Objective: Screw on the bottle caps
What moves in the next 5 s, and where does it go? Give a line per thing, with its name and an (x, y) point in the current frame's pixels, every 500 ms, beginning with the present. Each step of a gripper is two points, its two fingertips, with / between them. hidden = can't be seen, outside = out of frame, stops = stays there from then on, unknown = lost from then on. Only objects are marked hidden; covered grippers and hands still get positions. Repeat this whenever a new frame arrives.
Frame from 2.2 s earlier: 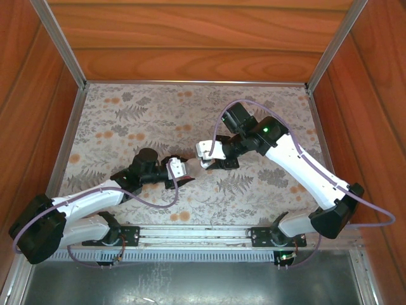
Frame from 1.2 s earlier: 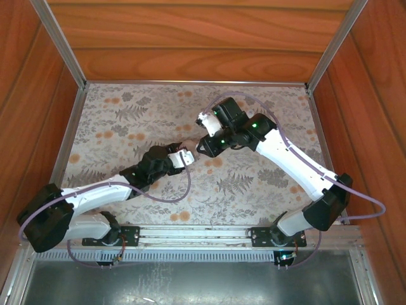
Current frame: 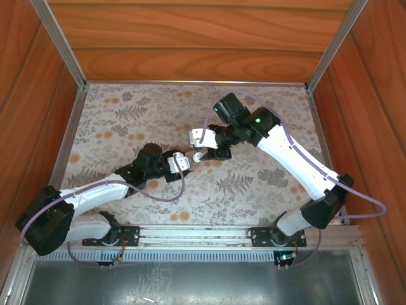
robot's left gripper: (189, 155)/(192, 169) (189, 155)/(193, 169) (190, 156)/(193, 170) (183, 146)/(189, 158) (186, 140)/(191, 153) (190, 152)/(194, 165) (193, 158)/(195, 172) (193, 160)/(195, 173) (193, 160)/(196, 173) (186, 149)/(190, 161) (185, 148)/(189, 160)
robot's right gripper: (202, 160)/(199, 147) (201, 164)/(198, 151) (199, 161)/(197, 153) (195, 150)/(199, 145) (201, 144)/(208, 144) (203, 160)/(212, 140) (204, 166)/(204, 154) (202, 166)/(201, 156) (200, 164)/(200, 156) (197, 155)/(201, 150) (196, 156)/(207, 145)

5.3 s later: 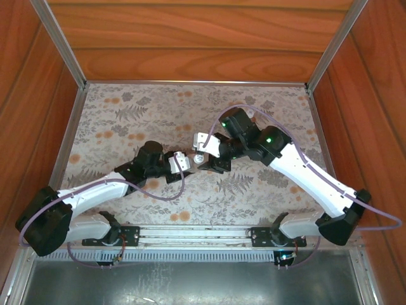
clear bottle with red label: (186, 163) (186, 165) (185, 163) (181, 155) (181, 151) (192, 154) (192, 155) stops
white bottle cap: (199, 158) (199, 161) (198, 158) (194, 148) (192, 143) (191, 138) (190, 137) (190, 137) (191, 137) stops
robot's left gripper: (191, 158)/(194, 171) (194, 161)/(195, 174) (192, 161)/(194, 173) (180, 145)/(185, 156) (181, 143)/(186, 153) (193, 149)/(196, 160) (193, 151)/(196, 162) (193, 152)/(196, 163) (193, 152)/(196, 163) (194, 153)/(196, 165) (193, 147)/(197, 168)
robot's right gripper: (199, 168)/(201, 151) (198, 168)/(198, 157) (198, 165)/(198, 158) (191, 150)/(197, 147) (188, 144)/(203, 139) (187, 150)/(198, 135) (188, 144)/(194, 136) (188, 143)/(193, 137) (187, 144)/(194, 135) (188, 145)/(192, 139) (191, 147)/(195, 141)

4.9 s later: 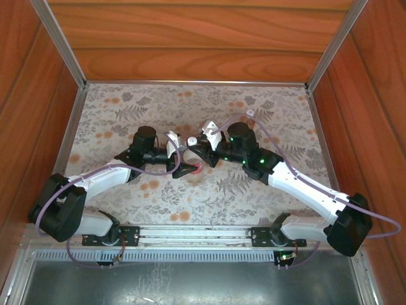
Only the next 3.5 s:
clear bottle with red label: (193, 160) (196, 149) (198, 126) stops
white bottle cap: (192, 141) (197, 128) (199, 105) stops
robot's left gripper: (194, 148)/(197, 168) (182, 135)/(192, 158) (172, 135)/(185, 155) (167, 133)/(183, 152) (133, 123)/(155, 132) (106, 134)/(129, 135) stops
robot's right gripper: (190, 148)/(194, 141) (194, 133)/(199, 128) (195, 110)/(200, 106) (190, 112)/(204, 100) (222, 114)/(244, 103) (256, 135)/(279, 136) (267, 136)/(289, 140) (263, 135)/(284, 138)

